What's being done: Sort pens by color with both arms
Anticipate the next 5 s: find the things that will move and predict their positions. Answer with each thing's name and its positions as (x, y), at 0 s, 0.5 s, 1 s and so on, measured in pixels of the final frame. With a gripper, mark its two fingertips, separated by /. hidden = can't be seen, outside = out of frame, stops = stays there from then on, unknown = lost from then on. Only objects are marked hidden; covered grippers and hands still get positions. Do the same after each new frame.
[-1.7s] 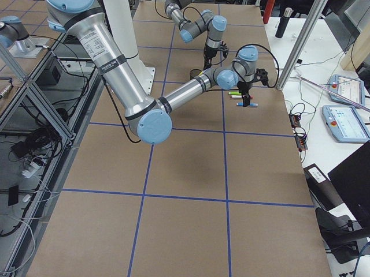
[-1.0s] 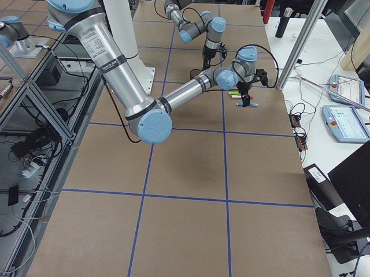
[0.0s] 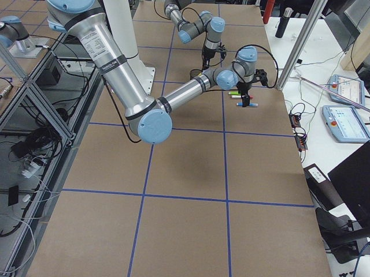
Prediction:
yellow marker pen: (198, 77) (202, 70) (206, 63) (210, 56) hidden hidden hidden hidden (247, 83) (245, 86) (244, 89)
robot's left gripper: (203, 72)/(203, 74) (202, 65)/(202, 66) (206, 51)/(206, 52) (215, 45)/(215, 46) (230, 47)/(230, 47) (245, 55)/(245, 55) (250, 65)/(251, 66) (252, 69)/(252, 70) (249, 72)/(249, 73) (246, 74)/(246, 76) (245, 74)/(246, 76)

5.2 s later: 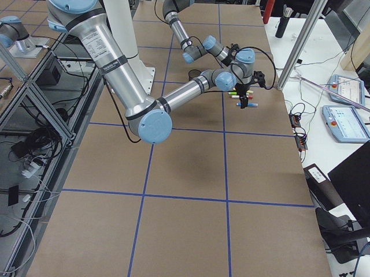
robot's left gripper: (245, 74)/(246, 76) (243, 70)/(243, 75) (238, 62)/(237, 69) (234, 40)/(232, 47) (233, 15)/(228, 21) outside/(227, 5) outside outside outside outside outside
robot's right gripper: (238, 95)/(242, 108) (239, 95)/(243, 107) (239, 94)/(243, 106) (237, 98)/(241, 111) (235, 118)/(242, 131) (232, 149)/(240, 165) (224, 171)/(230, 191) (218, 179)/(221, 200) (219, 176)/(221, 197) stops

